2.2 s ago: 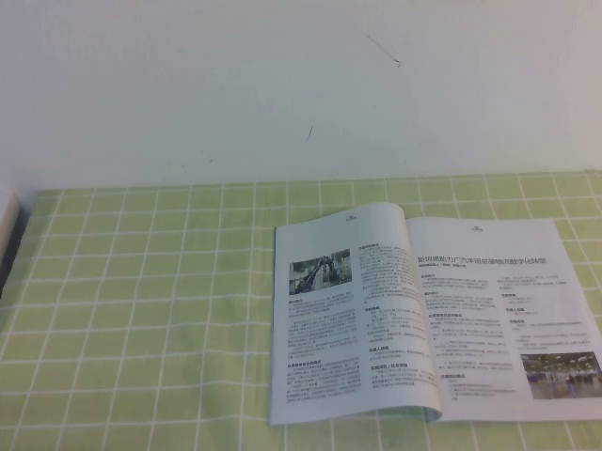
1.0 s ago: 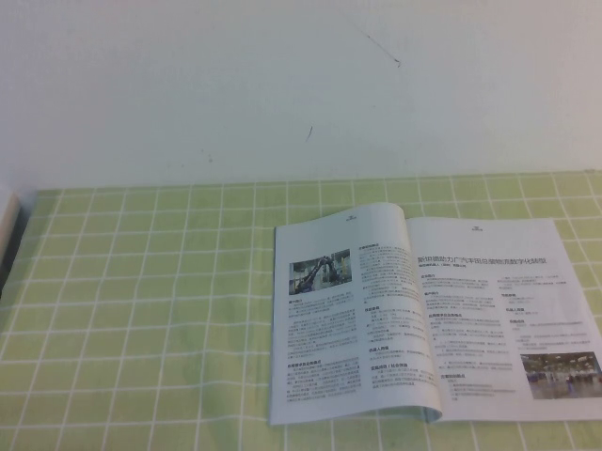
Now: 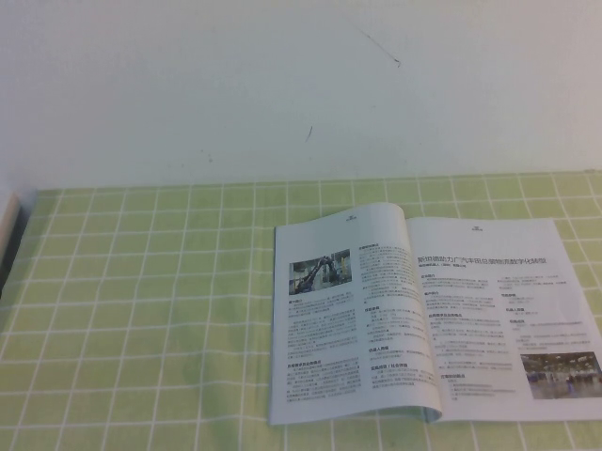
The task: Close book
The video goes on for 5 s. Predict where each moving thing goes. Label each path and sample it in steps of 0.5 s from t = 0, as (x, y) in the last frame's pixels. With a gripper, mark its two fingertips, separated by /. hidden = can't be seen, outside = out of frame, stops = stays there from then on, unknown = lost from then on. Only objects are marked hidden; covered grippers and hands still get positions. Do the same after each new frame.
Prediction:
magazine-style book: (437, 317) (437, 317) (437, 317) (436, 316) (434, 314) (434, 314) (434, 314) (450, 316) (482, 313) (500, 312) (500, 319)
left gripper: outside outside (130, 306)/(117, 318) (267, 288)/(246, 296) (302, 305)/(276, 313) (304, 306)/(275, 315) (303, 303)/(274, 318) (358, 310)/(327, 329) (467, 289)/(441, 307) (480, 221)/(458, 232) (351, 113)/(332, 112)

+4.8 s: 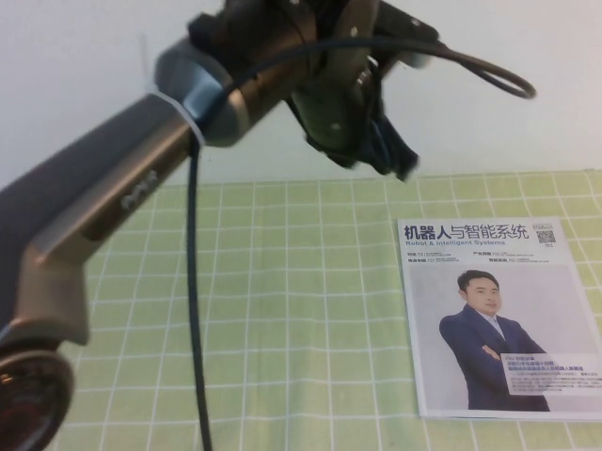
left gripper: (411, 169)/(387, 170) (262, 28)/(249, 24) (119, 193)/(106, 235) (135, 291)/(139, 414) (139, 294)/(142, 417) (139, 294)/(143, 417) outside outside outside outside outside

